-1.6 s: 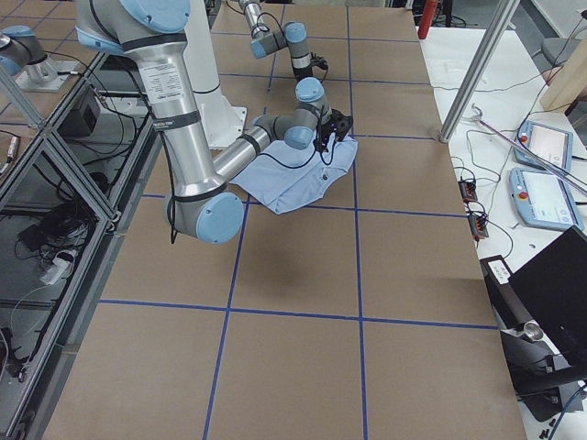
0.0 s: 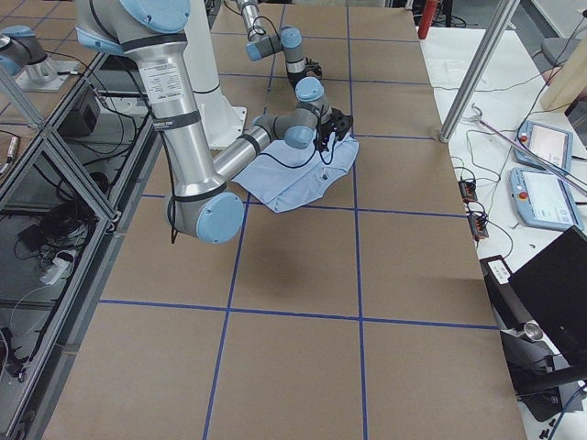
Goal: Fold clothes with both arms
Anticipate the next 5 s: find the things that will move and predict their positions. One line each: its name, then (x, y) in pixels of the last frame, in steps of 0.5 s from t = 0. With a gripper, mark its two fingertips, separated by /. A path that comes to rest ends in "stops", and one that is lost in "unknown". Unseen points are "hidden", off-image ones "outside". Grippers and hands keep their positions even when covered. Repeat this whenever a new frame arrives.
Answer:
light blue shirt: (294, 164) (311, 154) (327, 144) (343, 134) stops
robot's left gripper: (305, 110)/(305, 110) (340, 93)/(340, 93) (380, 100)/(380, 100) (395, 101)/(395, 101) (389, 98)/(392, 100) (379, 93)/(381, 95) stops
robot's right gripper: (339, 131)/(327, 150) (340, 126)/(331, 146) (340, 121)/(331, 142) (338, 121)/(329, 142) (325, 122)/(320, 142) (308, 125)/(312, 141) (293, 124)/(302, 135) (285, 127)/(292, 135) (286, 132)/(292, 137) (289, 133)/(290, 133) (288, 140)/(289, 140)

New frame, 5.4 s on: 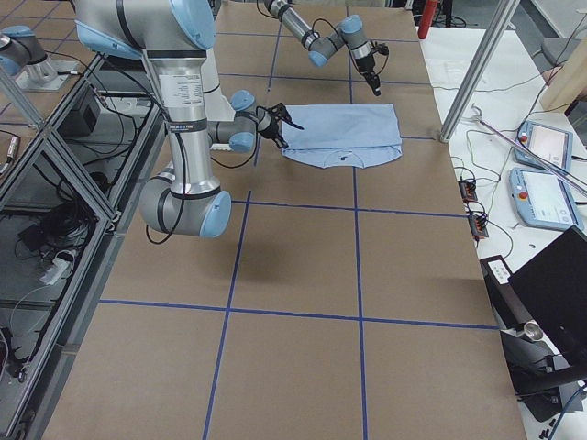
robot's right gripper: (286, 147)/(287, 147) (281, 158)/(282, 160) (287, 150)/(288, 153) (299, 136)/(300, 138) (306, 137)/(308, 140) (303, 140)/(307, 145) (305, 143)/(305, 144) (307, 144)/(307, 144) (306, 155)/(306, 155) (304, 154)/(304, 155) (301, 145)/(305, 156)

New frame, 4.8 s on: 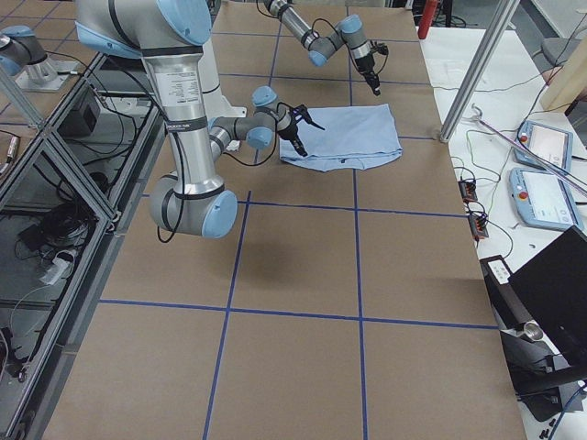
robot's left gripper: (376, 94)/(378, 96) (376, 94)/(378, 96) (376, 94)/(378, 96) (376, 94)/(378, 96) (375, 94)/(378, 96) (375, 94)/(377, 96) (375, 94)/(377, 96) (374, 94)/(376, 95) (347, 95)/(350, 95) (307, 99)/(311, 99) (276, 108)/(281, 109)
robot's right gripper: (302, 148)/(306, 155) (300, 142)/(300, 156) (297, 145)/(292, 159) (294, 151)/(287, 164) (293, 154)/(286, 167) (291, 158)/(288, 162) (289, 155)/(289, 156) (287, 152)/(287, 153) (283, 152)/(283, 152) stops

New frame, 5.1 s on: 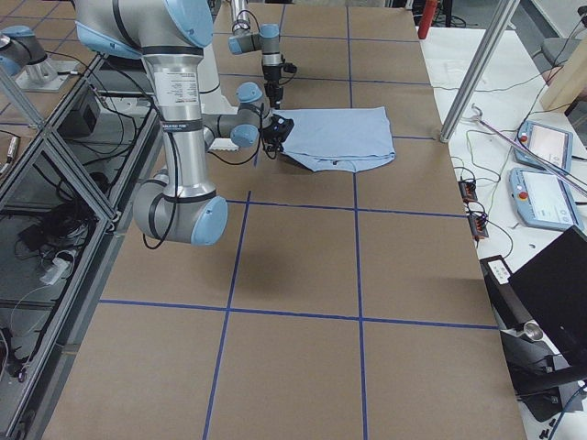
light blue shirt: (334, 138) (334, 138) (334, 138) (334, 138) (334, 138) (334, 138) (333, 138) (333, 138) (332, 138) (331, 138) (322, 141)
robot's right gripper: (282, 150)/(281, 151) (282, 150)/(281, 151) (282, 150)/(281, 151) (281, 150)/(281, 151) (281, 150)/(281, 151) (281, 150)/(280, 150) (280, 149)/(280, 150) (280, 149)/(280, 150) (280, 149)/(280, 150) (278, 148)/(277, 149) (262, 143)/(261, 144)

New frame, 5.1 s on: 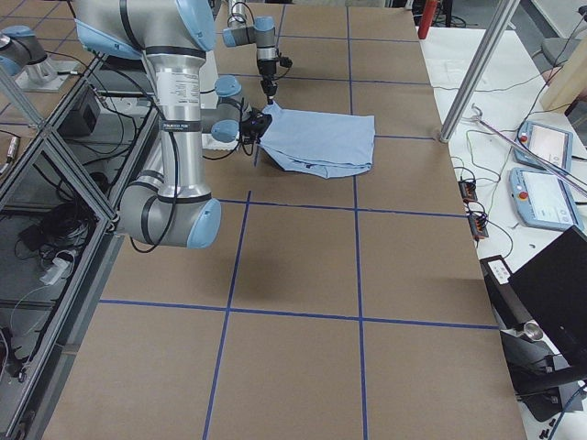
light blue shirt: (319, 141) (323, 141) (327, 141) (333, 141) (340, 140) (342, 141) (343, 143) stops
robot's left gripper: (271, 106)/(271, 106) (275, 100)/(275, 100) (302, 88)/(303, 88) (324, 84)/(324, 84) (342, 90)/(342, 90) (355, 93)/(356, 93) (362, 99)/(362, 99) (371, 101)/(374, 102) (378, 92)/(386, 95) (371, 88)/(377, 91) (370, 86)/(375, 90)
robot's right gripper: (259, 142)/(259, 143) (266, 136)/(266, 137) (288, 129)/(288, 130) (323, 130)/(323, 131) (346, 134)/(345, 135) (359, 141)/(358, 141) (360, 142)/(360, 143) (371, 155)/(370, 156) (397, 144)/(390, 160) (381, 137)/(375, 154) (356, 132)/(355, 134)

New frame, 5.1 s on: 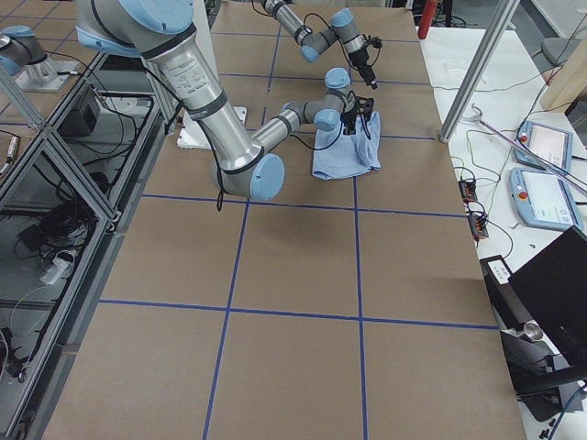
robot's left gripper: (369, 86)/(375, 90) (372, 84)/(377, 87) (375, 80)/(382, 83) (376, 80)/(382, 83) (361, 101)/(368, 102) (358, 125)/(359, 125) (364, 131)/(364, 131) (397, 113)/(397, 113) (406, 87)/(406, 87) (386, 38)/(386, 38) outside
robot's right gripper: (354, 133)/(354, 133) (357, 140)/(357, 140) (383, 153)/(383, 153) (411, 168)/(411, 168) (411, 171)/(411, 171) (403, 175)/(403, 175) (401, 176)/(401, 176) (397, 176)/(397, 176) (401, 181)/(401, 181) (406, 213)/(406, 213) (381, 244)/(382, 252)

